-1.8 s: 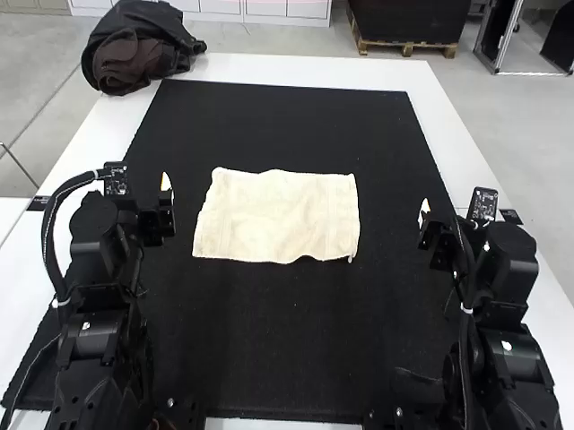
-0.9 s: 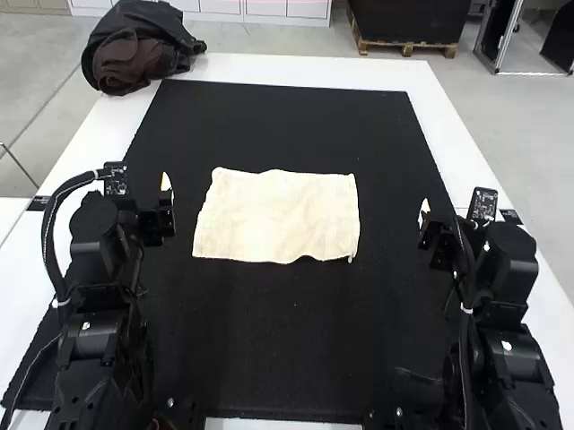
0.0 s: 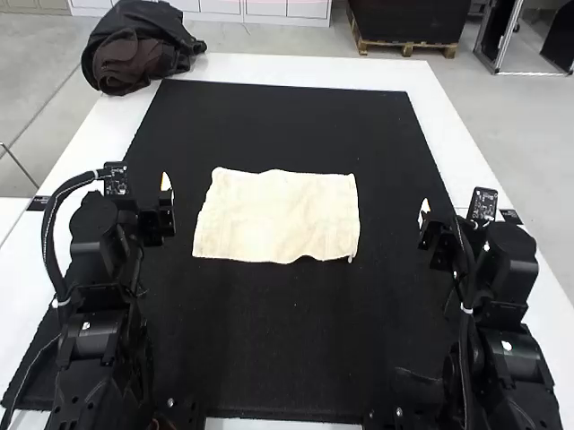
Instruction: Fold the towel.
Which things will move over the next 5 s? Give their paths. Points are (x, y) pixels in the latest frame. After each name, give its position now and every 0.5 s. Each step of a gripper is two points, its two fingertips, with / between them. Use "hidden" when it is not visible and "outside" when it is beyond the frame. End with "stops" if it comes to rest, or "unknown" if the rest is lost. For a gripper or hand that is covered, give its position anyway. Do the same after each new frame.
robot's left gripper: (116, 183)/(164, 177) (116, 183)/(164, 178) (135, 181)/(182, 180) (138, 181)/(184, 181) (138, 181)/(184, 181) (103, 107)/(161, 111) (154, 103)/(196, 112) (169, 175)/(205, 180) (180, 189)/(212, 189) (185, 184)/(216, 185) (191, 184)/(221, 185)
robot's right gripper: (428, 201)/(473, 205) (428, 201)/(473, 205) (420, 202)/(464, 203) (420, 202)/(464, 203) (420, 201)/(464, 202) (447, 128)/(505, 119) (404, 130)/(443, 127) (382, 188)/(416, 187) (360, 190)/(390, 187) (349, 189)/(377, 186) (344, 189)/(371, 186)

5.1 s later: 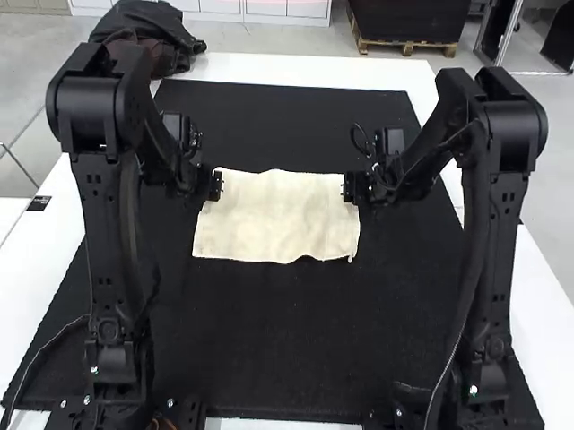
cream towel: (277, 215) (277, 215) (277, 215) (278, 215) (279, 214) (279, 213) (279, 215) (279, 219) (279, 223) (279, 229) (278, 236)
robot's left gripper: (191, 183)/(221, 183) (193, 186)/(222, 187) (203, 185)/(210, 186) (210, 184)/(210, 184) (211, 182)/(211, 182) (208, 172)/(209, 172) (206, 180)/(206, 180) (203, 182)/(203, 182) (201, 189)/(201, 189) (199, 199)/(199, 199) (197, 216)/(197, 216)
robot's right gripper: (343, 187)/(370, 184) (341, 184)/(367, 181) (353, 182)/(360, 181) (352, 182)/(352, 182) (354, 178)/(354, 178) (357, 172)/(357, 172) (361, 165)/(361, 165) (361, 174)/(361, 174) (364, 183)/(364, 183) (367, 197)/(367, 197) (369, 212)/(369, 212)

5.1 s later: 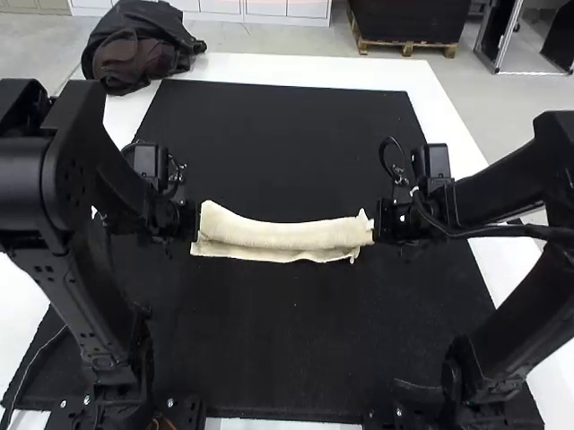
cream towel: (278, 237) (277, 236) (276, 237) (276, 237) (276, 237) (276, 237) (274, 237) (274, 238) (271, 231) (257, 228) (248, 228)
robot's left gripper: (197, 222)/(197, 222) (194, 213)/(194, 213) (176, 222)/(204, 222) (169, 203)/(205, 201) (163, 199)/(200, 195) (158, 196)/(195, 191) (155, 194)/(193, 188) (147, 193)/(185, 187) (145, 188)/(183, 183) (133, 188)/(173, 181) (111, 187)/(153, 180)
robot's right gripper: (370, 219)/(370, 219) (369, 220)/(369, 220) (358, 231)/(376, 231) (353, 231)/(381, 232) (350, 232)/(377, 232) (340, 233)/(366, 231) (354, 233)/(354, 233) (359, 231)/(359, 231) (343, 191)/(343, 191) (296, 179)/(296, 179) (262, 185)/(262, 185)

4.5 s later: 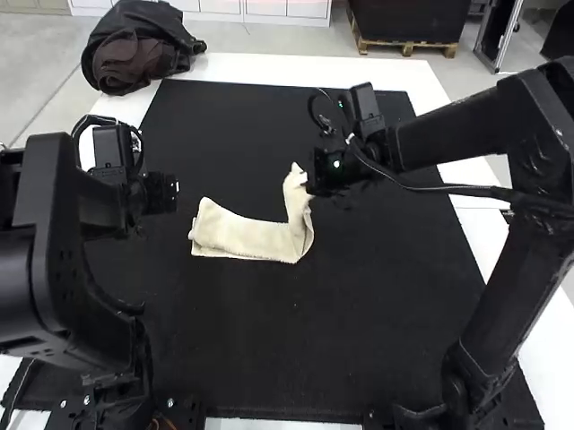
cream towel: (257, 228) (248, 228) (238, 228) (233, 229) (230, 235) stops
robot's left gripper: (133, 188)/(173, 181) (111, 187)/(153, 180) (106, 185)/(149, 179) (101, 185)/(144, 178) stops
robot's right gripper: (296, 179)/(296, 179) (262, 185)/(262, 185) (233, 185)/(233, 185) (216, 192)/(216, 192) (192, 192)/(207, 189) (217, 154)/(217, 154) (231, 210)/(231, 210) (220, 221)/(220, 221) (215, 231)/(215, 231) (210, 233)/(210, 233) (207, 228)/(207, 228)

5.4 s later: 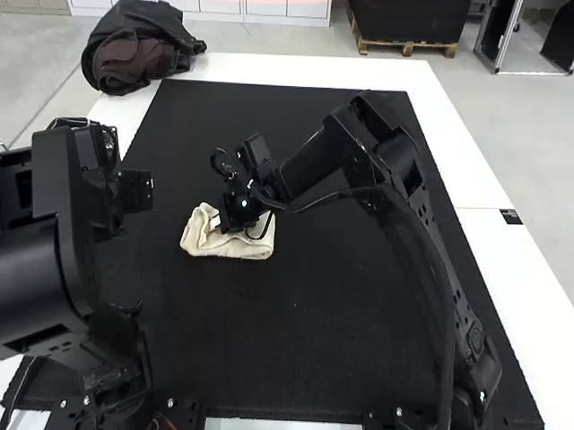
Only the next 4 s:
robot's left gripper: (102, 183)/(145, 177) (102, 182)/(145, 176) (104, 186)/(146, 179) (105, 146)/(148, 142) (145, 47)/(190, 49) outside outside (50, 35)/(122, 31) (107, 163)/(159, 158)
robot's right gripper: (209, 222)/(209, 222) (209, 221)/(209, 221) (217, 196)/(217, 196) (232, 73)/(244, 76) outside outside outside (499, 67)/(569, 71) (444, 174)/(494, 179)

